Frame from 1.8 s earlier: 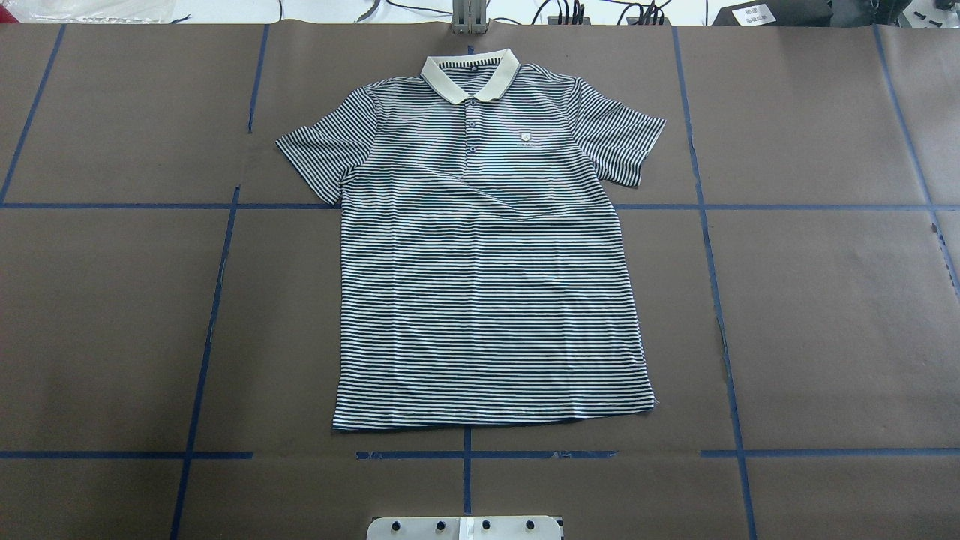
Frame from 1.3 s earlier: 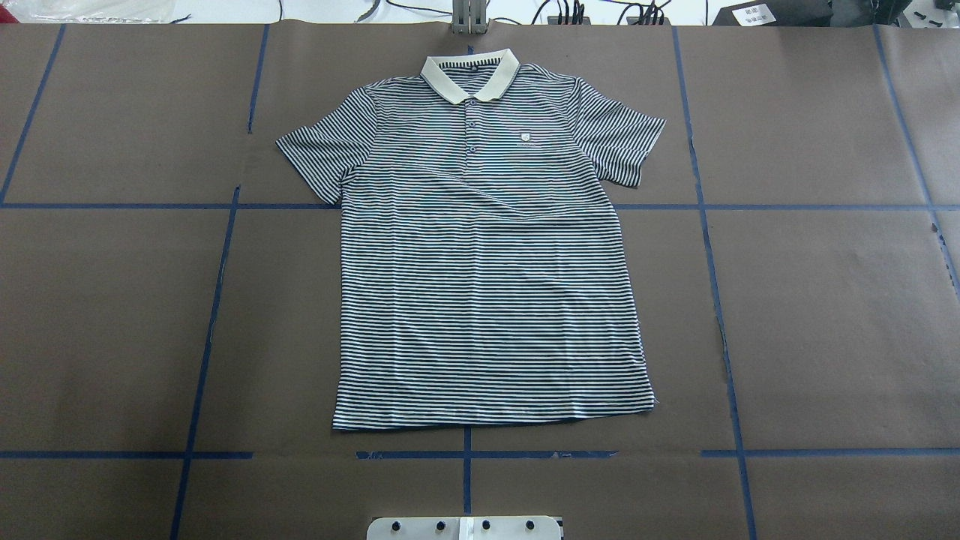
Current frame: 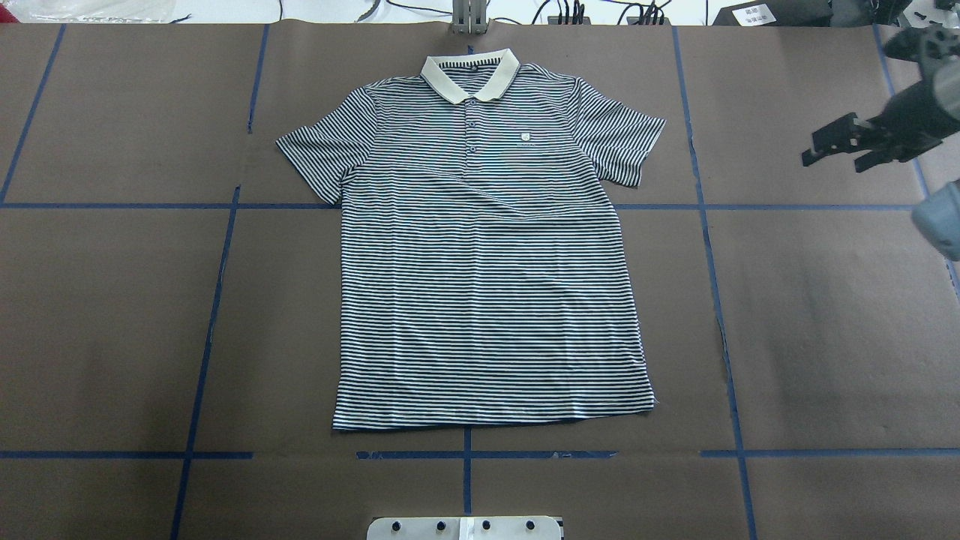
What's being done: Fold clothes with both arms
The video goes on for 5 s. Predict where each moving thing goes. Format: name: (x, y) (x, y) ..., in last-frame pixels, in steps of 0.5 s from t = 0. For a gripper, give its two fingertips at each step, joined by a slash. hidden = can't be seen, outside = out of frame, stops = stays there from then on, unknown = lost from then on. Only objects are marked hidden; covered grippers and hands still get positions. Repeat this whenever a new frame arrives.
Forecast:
robot's right gripper: (801, 162)/(850, 168) (644, 118)/(688, 135) (639, 112)/(676, 128) (642, 110)/(675, 124) (645, 114)/(675, 126) (651, 118)/(668, 125) (659, 120)/(659, 120) (622, 118)/(622, 118) (562, 114)/(562, 114) (548, 104)/(548, 104) (540, 111)/(543, 113)

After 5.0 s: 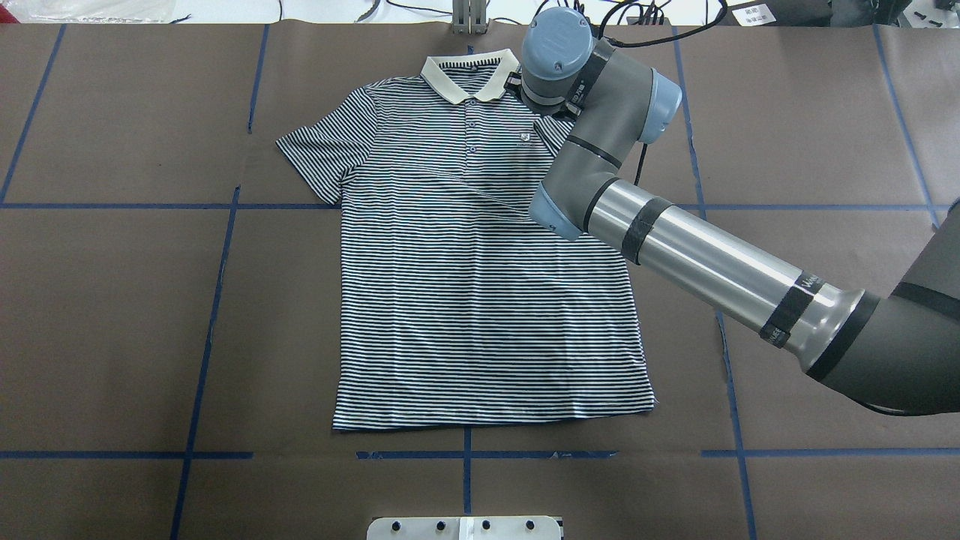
robot's left gripper: outside outside (124, 177)/(174, 173) (219, 144)/(261, 142) (253, 138)/(285, 137) (267, 145)/(294, 145) (286, 142)/(290, 142) (322, 127)/(322, 127) (384, 127)/(385, 126) (386, 128)/(387, 128) (389, 138)/(415, 130)
robot's right gripper: (540, 111)/(544, 113) (518, 98)/(550, 114) (545, 85)/(591, 111) (606, 97)/(653, 125) (624, 111)/(671, 139) (621, 119)/(668, 145) (620, 120)/(667, 146) (620, 121)/(667, 147) (617, 125)/(664, 150) (619, 127)/(666, 150) (606, 141)/(652, 170)

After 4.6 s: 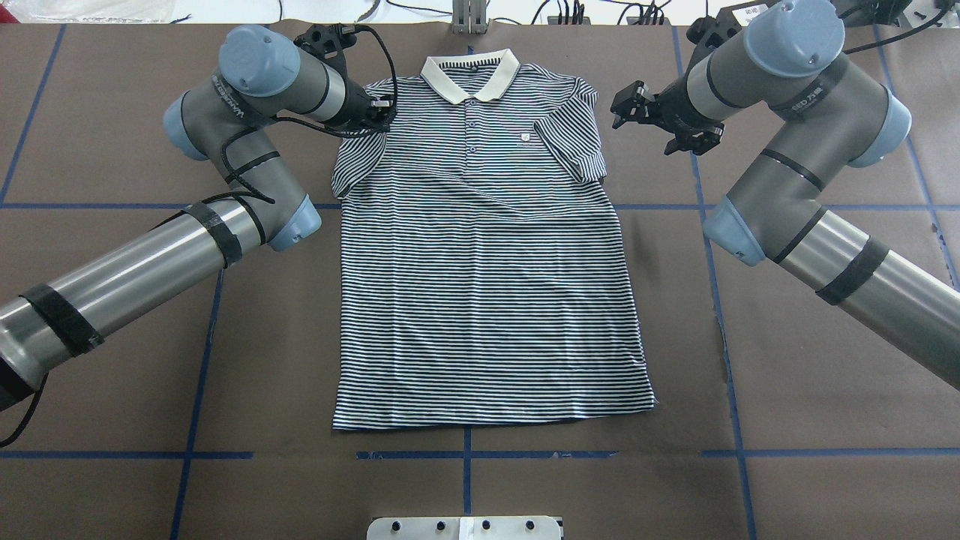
robot's left gripper: (388, 128)/(389, 127) (389, 149)/(419, 140) (365, 208)/(400, 196) (351, 226)/(386, 211) (351, 228)/(387, 212) (352, 227)/(387, 212) (351, 228)/(387, 212) (351, 228)/(386, 212) (328, 278)/(364, 259) (325, 361)/(363, 346) (329, 424)/(364, 406)
robot's right gripper: (618, 126)/(665, 150) (605, 154)/(651, 184) (589, 266)/(637, 299) (624, 347)/(667, 379) (631, 373)/(670, 403) (632, 380)/(669, 409) (640, 390)/(661, 406) (646, 399)/(647, 400) (654, 413)/(655, 414) (658, 421)/(659, 422) (657, 420)/(658, 421)

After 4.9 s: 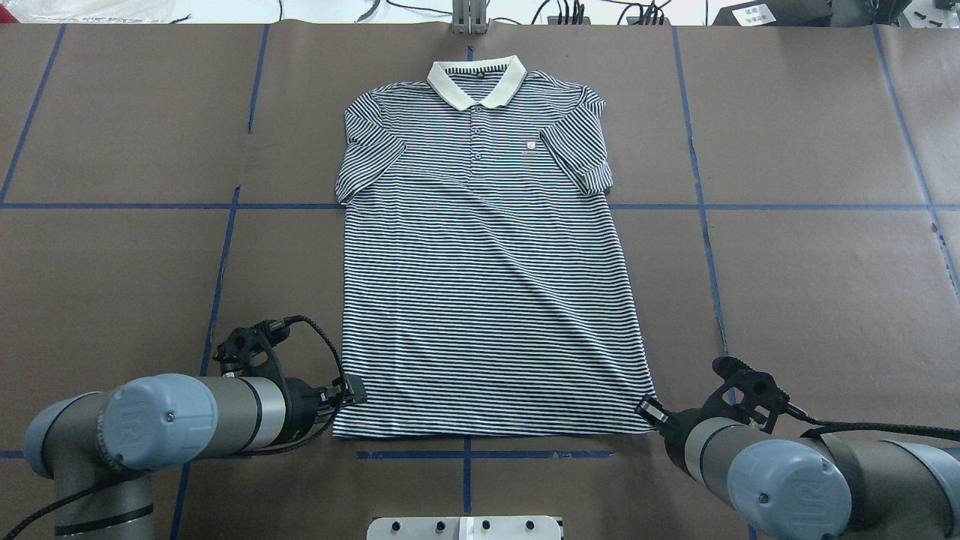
striped polo shirt: (485, 262) (485, 262) (485, 262) (485, 262) (485, 265) (485, 268) (481, 256) (477, 243) (473, 230) (471, 223) (469, 215)
robot's left gripper: (329, 409)/(364, 393) (329, 445)/(363, 429) (329, 448)/(359, 434) (333, 445)/(354, 435) (343, 438)/(344, 438) (332, 447)/(332, 446) (321, 507)/(322, 506) (328, 425)/(329, 425) (324, 253)/(325, 252) (315, 188)/(315, 187) (320, 178)/(320, 178)
robot's right gripper: (657, 420)/(658, 421) (656, 420)/(657, 421) (658, 420)/(659, 421) (658, 420)/(659, 421) (657, 420)/(658, 421) (656, 427)/(657, 428) (667, 448)/(668, 449) (649, 373)/(650, 373) (620, 242)/(621, 243) (602, 158)/(603, 159) (583, 121)/(583, 121)

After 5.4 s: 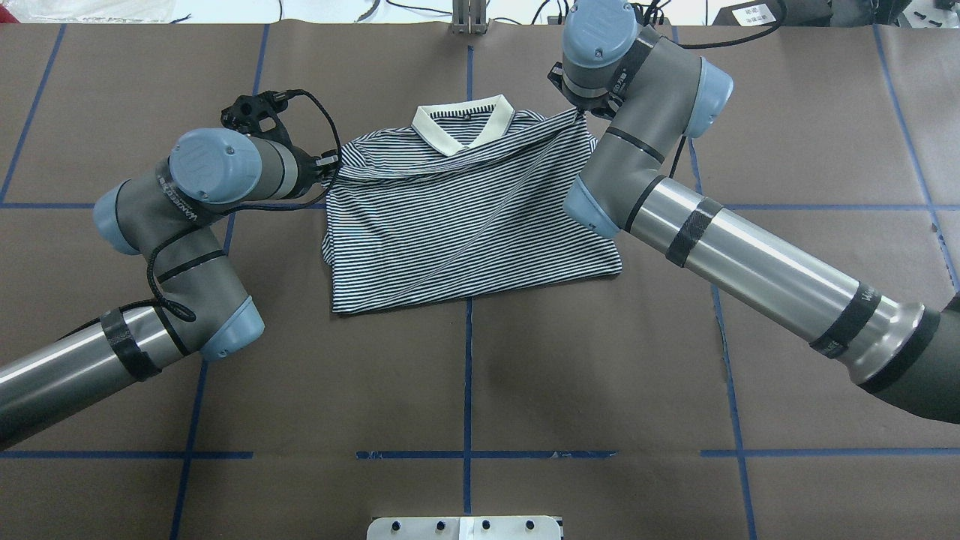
striped polo shirt: (468, 208) (468, 208) (468, 208) (468, 208) (468, 208) (468, 208) (468, 208) (468, 208) (468, 208) (499, 254) (546, 324)
robot's left gripper: (324, 176)/(324, 176) (326, 175)/(327, 174) (321, 174)/(334, 169) (311, 158)/(326, 152) (295, 150)/(310, 143) (293, 152)/(309, 145) (293, 151)/(309, 144) (292, 152)/(308, 143) (285, 155)/(302, 147) (283, 157)/(299, 148) (294, 156)/(310, 149)
robot's right gripper: (585, 109)/(585, 109) (586, 118)/(586, 119) (588, 128)/(594, 132) (592, 126)/(610, 138) (604, 148)/(625, 162) (603, 211)/(627, 230) (600, 245)/(625, 265) (602, 252)/(627, 272) (612, 263)/(614, 265) (632, 295)/(633, 296) (658, 451)/(659, 451)

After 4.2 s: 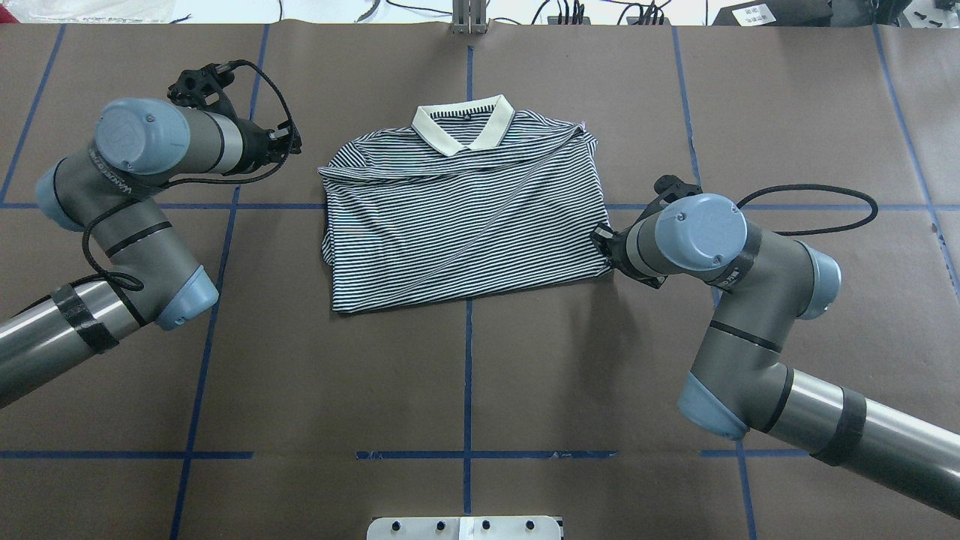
striped polo shirt: (468, 208) (516, 278) (552, 341) (559, 365) (559, 365) (559, 365) (559, 365) (556, 364) (553, 363) (536, 358) (484, 310)
robot's left gripper: (282, 157)/(299, 148) (285, 157)/(302, 149) (305, 161)/(320, 154) (349, 227)/(372, 213) (367, 331)/(394, 316) (365, 370)/(396, 355) (368, 375)/(394, 363) (375, 371)/(387, 366) (378, 357)/(379, 357) (358, 317)/(359, 316) (351, 187)/(352, 187)
robot's right gripper: (612, 264)/(614, 264) (648, 339)/(649, 340) (662, 502)/(665, 504) (646, 507)/(683, 527) (633, 387)/(693, 430) (631, 368)/(689, 410) (633, 366)/(691, 408) (637, 363)/(694, 406) (638, 363)/(695, 405) (640, 357)/(696, 399) (642, 350)/(698, 391)

